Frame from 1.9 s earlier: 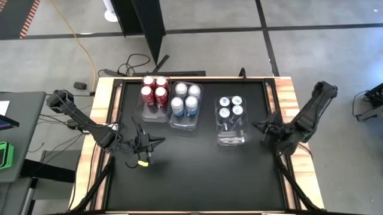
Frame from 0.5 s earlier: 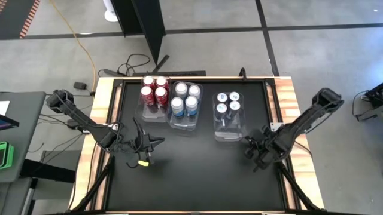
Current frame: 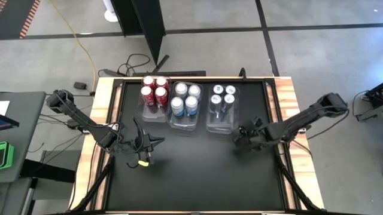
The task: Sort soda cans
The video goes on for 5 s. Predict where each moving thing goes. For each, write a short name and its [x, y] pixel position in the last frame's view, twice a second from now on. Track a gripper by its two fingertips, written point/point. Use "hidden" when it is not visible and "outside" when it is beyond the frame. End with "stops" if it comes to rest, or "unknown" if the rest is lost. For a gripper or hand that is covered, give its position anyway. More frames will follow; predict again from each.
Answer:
clear bin with dark slim cans: [223, 109] [221, 106] [221, 106] [220, 105] [220, 102] [218, 98] [218, 98] [219, 95] stops
robot's right gripper: [236, 125]/[236, 125] [236, 115]/[236, 115] [235, 116]/[235, 116] [237, 117]/[237, 117] [238, 115]/[238, 115] [240, 112]/[240, 112] [236, 110]/[236, 110] [237, 106]/[237, 106] [233, 112]/[233, 112] [212, 126]/[212, 126] [195, 129]/[195, 129]

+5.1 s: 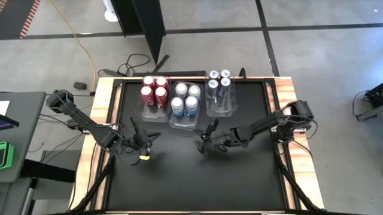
clear bin with silver and blue cans: [185, 106] [186, 106] [187, 101] [189, 98] stops
robot's left gripper: [161, 133]/[161, 134] [159, 132]/[160, 132] [159, 132]/[159, 132] [159, 132]/[159, 132] [158, 131]/[158, 132] [156, 129]/[157, 130] [152, 127]/[152, 128] [154, 121]/[154, 121] [162, 117]/[162, 117] [167, 121]/[167, 121] [168, 130]/[168, 131]
robot's right gripper: [194, 130]/[194, 130] [182, 132]/[182, 132] [186, 124]/[186, 124] [191, 118]/[191, 118] [194, 117]/[194, 117] [179, 135]/[179, 135] [177, 134]/[177, 134] [177, 136]/[177, 136] [177, 136]/[177, 136] [178, 137]/[178, 137] [180, 156]/[180, 156]

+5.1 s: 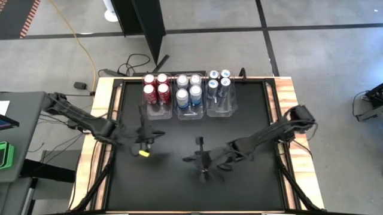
robot's left gripper: [166, 132]/[166, 133] [155, 137]/[155, 138] [151, 132]/[151, 133] [143, 115]/[143, 115] [142, 109]/[142, 109] [149, 119]/[149, 119] [152, 126]/[152, 126] [155, 134]/[155, 134] [150, 135]/[150, 135] [149, 134]/[149, 134] [149, 140]/[149, 140]
robot's right gripper: [182, 159]/[182, 159] [205, 146]/[205, 146] [227, 137]/[227, 137] [229, 136]/[229, 136] [229, 136]/[229, 136] [229, 137]/[229, 137] [229, 138]/[229, 138] [229, 136]/[229, 136] [233, 135]/[233, 135] [240, 132]/[240, 132] [240, 132]/[240, 132]

